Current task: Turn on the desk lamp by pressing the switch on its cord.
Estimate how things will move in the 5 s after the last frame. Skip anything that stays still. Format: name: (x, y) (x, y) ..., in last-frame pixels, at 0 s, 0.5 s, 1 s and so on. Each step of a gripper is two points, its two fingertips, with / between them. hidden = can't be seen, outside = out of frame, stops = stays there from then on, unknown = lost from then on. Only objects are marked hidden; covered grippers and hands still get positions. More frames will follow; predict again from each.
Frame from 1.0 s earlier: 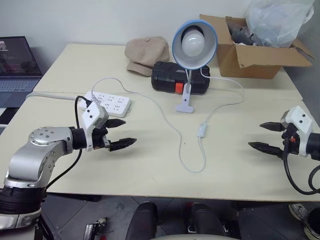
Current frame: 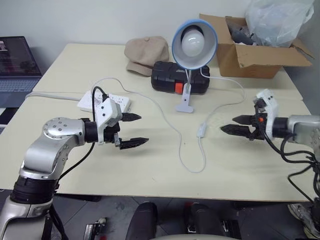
white inline cord switch: (202, 130) (201, 130) (200, 130) (199, 130) (198, 125) (194, 119) (190, 120) (187, 122) stops
left gripper: (142, 118)/(149, 140) (162, 134)/(164, 158) (164, 136)/(167, 160) (164, 135)/(167, 159) (164, 128)/(169, 150) (170, 118)/(177, 134) (180, 118)/(186, 129) (188, 119)/(194, 127) (188, 121)/(194, 128) (191, 126)/(195, 129) (191, 126)/(195, 129)
right gripper: (232, 119)/(220, 128) (204, 125)/(197, 125) (202, 125)/(194, 121) (200, 125)/(195, 123) (197, 120)/(194, 118) (194, 113)/(192, 111) (189, 114)/(187, 112) (186, 116)/(183, 113) stops

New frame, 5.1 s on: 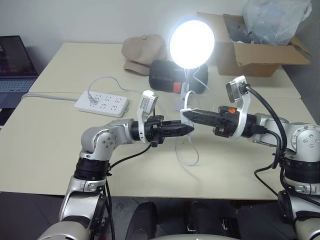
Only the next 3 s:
white inline cord switch: (187, 122) (198, 126) (208, 128) stops
left gripper: (191, 126)/(194, 128) (182, 129)/(188, 143) (174, 137)/(180, 159) (168, 144)/(173, 169) (167, 137)/(173, 161) (163, 105)/(172, 128) (150, 61)/(159, 88)
right gripper: (185, 116)/(182, 113) (196, 121)/(193, 119) (206, 123)/(203, 121) (209, 123)/(206, 121) (212, 122)/(208, 119) (223, 115)/(216, 117) (236, 112)/(223, 129)

